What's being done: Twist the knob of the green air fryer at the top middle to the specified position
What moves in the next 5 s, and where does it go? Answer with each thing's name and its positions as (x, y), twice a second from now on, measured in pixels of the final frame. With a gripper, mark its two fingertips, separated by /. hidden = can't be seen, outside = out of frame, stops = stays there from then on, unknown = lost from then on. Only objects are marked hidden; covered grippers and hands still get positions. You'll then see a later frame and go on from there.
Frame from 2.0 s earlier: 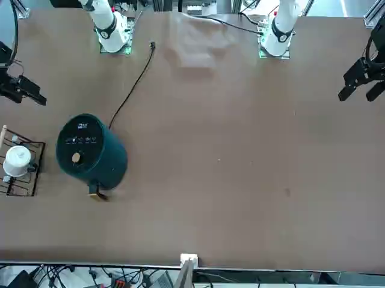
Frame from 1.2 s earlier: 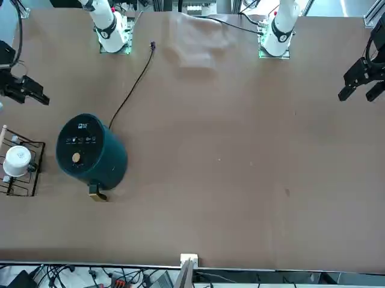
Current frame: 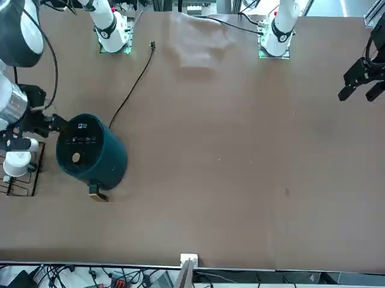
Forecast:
left gripper: (70, 130)/(72, 126) (77, 149)/(78, 143) (78, 157)/(78, 149) stops

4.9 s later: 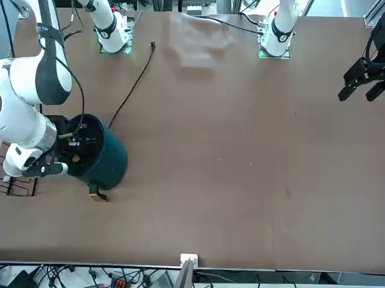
left gripper: (78, 158)/(78, 151) (79, 159)/(77, 152) (79, 160)/(75, 154) (79, 160)/(74, 157) (80, 160)/(73, 158) (80, 158)/(73, 158) (81, 157)/(73, 158) (82, 156)/(74, 159) (82, 155)/(74, 159) (85, 145)/(76, 150) (84, 133)/(76, 139)

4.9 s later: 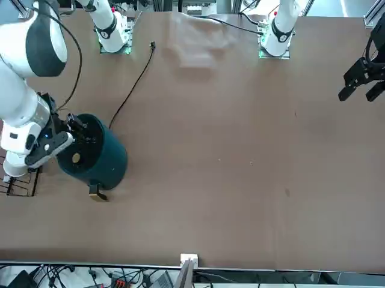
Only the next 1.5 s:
left gripper: (87, 136)/(79, 142) (73, 127)/(68, 129) (58, 119)/(58, 117) (48, 112)/(50, 108)

